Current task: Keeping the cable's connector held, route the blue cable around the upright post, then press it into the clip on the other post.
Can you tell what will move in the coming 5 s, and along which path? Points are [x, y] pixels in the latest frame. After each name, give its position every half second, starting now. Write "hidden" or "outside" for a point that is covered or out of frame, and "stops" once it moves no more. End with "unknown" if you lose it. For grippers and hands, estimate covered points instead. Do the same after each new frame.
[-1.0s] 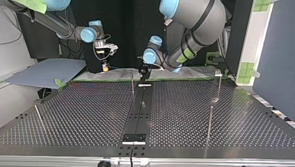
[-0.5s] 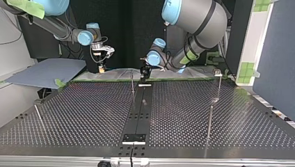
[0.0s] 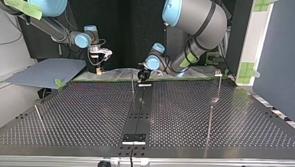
thin blue cable: [122, 70] [120, 72] [120, 74] [120, 75] [119, 75] [118, 75] [118, 75] [118, 76] [118, 76] stops
robot's left gripper: [139, 81] [139, 83] [141, 82] [141, 83] [142, 72] [139, 70] [138, 75] [136, 69] [135, 69] [135, 69] [139, 68]
robot's right gripper: [100, 71] [97, 76] [95, 78] stops

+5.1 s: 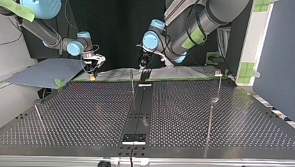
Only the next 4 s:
thin blue cable: [121, 75] [124, 75] [127, 75] [130, 74] [134, 74] stops
robot's left gripper: [140, 68] [147, 63] [150, 56] [154, 49] [159, 43] stops

